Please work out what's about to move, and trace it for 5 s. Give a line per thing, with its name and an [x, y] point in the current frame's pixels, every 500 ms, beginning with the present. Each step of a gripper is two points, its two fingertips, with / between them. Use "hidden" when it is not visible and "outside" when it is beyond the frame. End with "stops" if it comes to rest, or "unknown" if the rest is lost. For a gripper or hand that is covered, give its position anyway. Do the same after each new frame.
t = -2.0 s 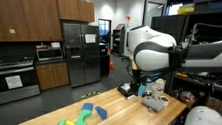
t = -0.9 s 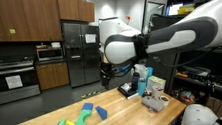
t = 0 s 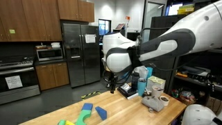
gripper: [114, 90]/[112, 93] [108, 92]/[108, 92] [106, 96]/[106, 96] [105, 99]/[105, 99] [104, 99]/[104, 99] [104, 99]/[104, 99] [105, 100]/[105, 100] [106, 102]/[106, 102] [107, 102]/[106, 102] [106, 104]/[106, 104] [105, 105]/[105, 105]

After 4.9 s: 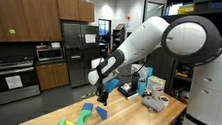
gripper: [106, 106]/[106, 106] [105, 106]/[105, 106] [104, 109]/[104, 109] [103, 110]/[103, 110] [103, 111]/[103, 111] [104, 111]/[104, 111] [104, 111]/[104, 111] [105, 112]/[105, 112] stops

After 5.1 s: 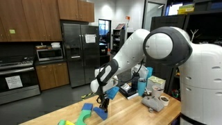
blue triangular block: [101, 113] [101, 113] [102, 112] [103, 112] [104, 112] [105, 112] [107, 112] stops
gripper: [106, 112]/[106, 112] [107, 113]/[107, 113] [109, 114]/[109, 114] [112, 117]/[112, 118] [113, 119]/[113, 119] [114, 118]/[114, 118] [117, 118]/[117, 118] [117, 117]/[117, 117] [119, 115]/[119, 115] [122, 112]/[122, 112] [122, 110]/[122, 110]

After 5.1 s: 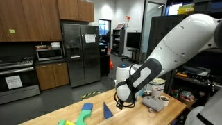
gripper: [121, 109]/[121, 109] [115, 111]/[115, 111] [112, 114]/[110, 121] [109, 116]/outside [106, 122]/outside outside outside outside outside outside outside

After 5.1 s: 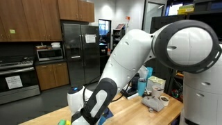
gripper: outside outside outside outside outside outside outside outside [91, 119]/[86, 123] [92, 113]/[87, 116] [95, 110]/[89, 112]

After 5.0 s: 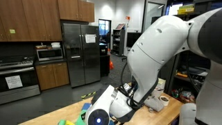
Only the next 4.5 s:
purple triangular block: hidden [97, 107] [97, 108] [98, 109] [97, 109] [95, 110] [95, 110] [95, 111] [95, 113] [95, 114]
gripper: [95, 110]/[89, 112] [98, 108]/[93, 110] [100, 107]/[95, 109] [100, 108]/[95, 110] [99, 107]/[94, 109] [97, 108]/[92, 110] [96, 109]/[92, 111] [97, 110]/[92, 113] [97, 112]/[92, 114] [97, 112]/[92, 115]

